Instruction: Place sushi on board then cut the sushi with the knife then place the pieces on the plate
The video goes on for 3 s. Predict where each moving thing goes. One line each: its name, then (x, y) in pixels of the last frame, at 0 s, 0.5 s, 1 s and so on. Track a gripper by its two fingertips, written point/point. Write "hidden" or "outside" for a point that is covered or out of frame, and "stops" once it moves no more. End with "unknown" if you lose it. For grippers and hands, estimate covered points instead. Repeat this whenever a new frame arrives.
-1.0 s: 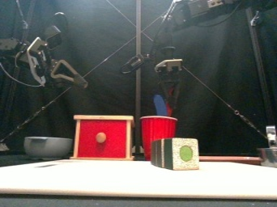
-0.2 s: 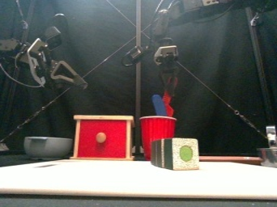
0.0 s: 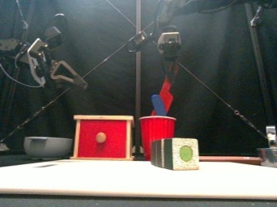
red plastic knife: (164, 98) (169, 66) (175, 49) (177, 58) (178, 67) (175, 82) (170, 93)
left gripper: (86, 86)/(73, 86) (91, 68)/(81, 66) (94, 53)/(87, 54) (107, 54)/(102, 64) (119, 56)/(117, 75) (126, 68)/(125, 88) (134, 88)/(132, 105)
right gripper: (172, 83)/(168, 81) (183, 51)/(180, 48) (197, 42)/(195, 39) (203, 52)/(201, 49) (209, 62)/(207, 59) (207, 75)/(206, 72) (204, 83)/(202, 80)

